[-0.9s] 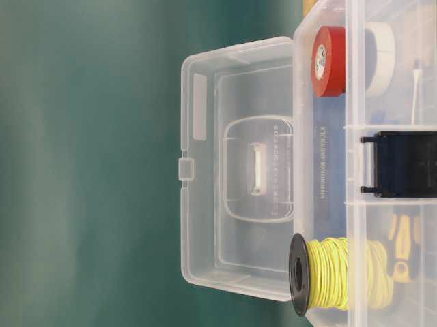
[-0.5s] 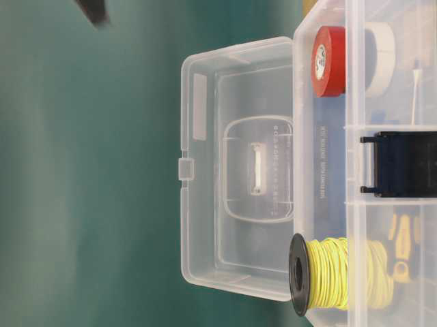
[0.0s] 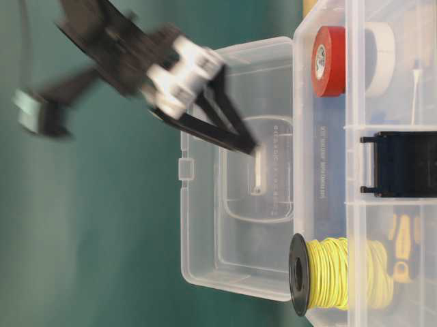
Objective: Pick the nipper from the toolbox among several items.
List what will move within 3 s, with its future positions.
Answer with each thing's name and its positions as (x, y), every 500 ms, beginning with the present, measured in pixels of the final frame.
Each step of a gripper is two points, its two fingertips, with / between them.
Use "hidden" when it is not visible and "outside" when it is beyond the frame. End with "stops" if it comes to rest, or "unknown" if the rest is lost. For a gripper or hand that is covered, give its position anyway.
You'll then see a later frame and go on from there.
blue-handled nipper pliers: (388, 170) (388, 170) (371, 169) (281, 161) (257, 151) (328, 140) hidden
black robot gripper: (257, 152)/(253, 149) (365, 170)/(359, 167) (375, 173)/(367, 171) (284, 165)/(277, 162) (260, 158)/(250, 157) (332, 156)/(315, 157) outside

